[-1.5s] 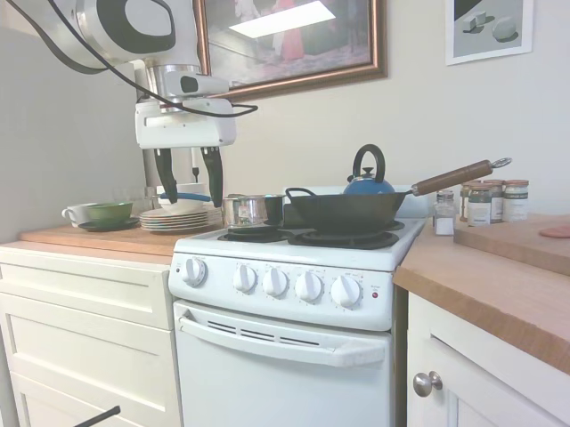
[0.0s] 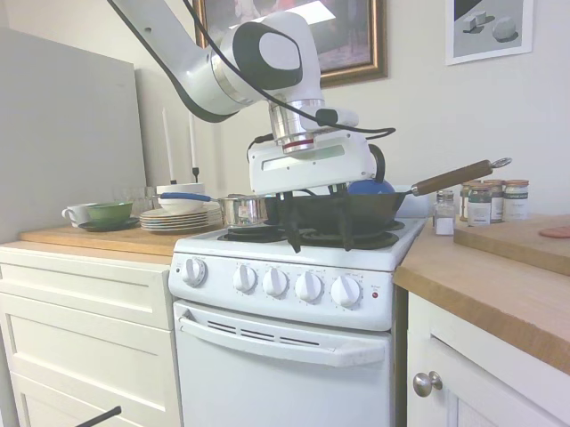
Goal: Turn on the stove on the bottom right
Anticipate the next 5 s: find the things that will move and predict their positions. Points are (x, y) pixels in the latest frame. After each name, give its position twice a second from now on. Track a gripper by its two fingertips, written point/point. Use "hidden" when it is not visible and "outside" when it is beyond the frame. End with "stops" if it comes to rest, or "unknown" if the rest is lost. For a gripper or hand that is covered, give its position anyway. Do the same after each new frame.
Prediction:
gripper: (337, 242)/(299, 244) (342, 252)/(316, 254) (336, 259)/(331, 259) (350, 274)/(350, 274) (348, 276)/(348, 276) (345, 276)/(345, 276) (334, 276)/(334, 276) (330, 277)/(330, 277) (325, 267)/(325, 267) (327, 272)/(327, 272) (324, 276)/(324, 276)

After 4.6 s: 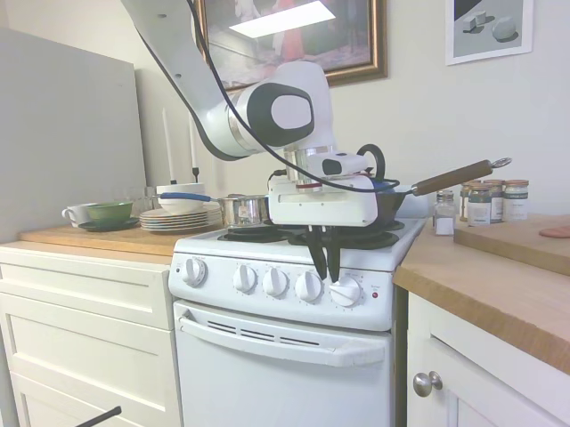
gripper: (326, 272)/(326, 272) (324, 277)/(324, 277) (326, 285)/(326, 285) (333, 296)/(333, 296) (331, 295)/(331, 295) (308, 289)/(308, 289) (289, 272)/(289, 272) (279, 257)/(277, 257) (273, 240)/(255, 238) (271, 236)/(238, 233) (271, 235)/(234, 231)

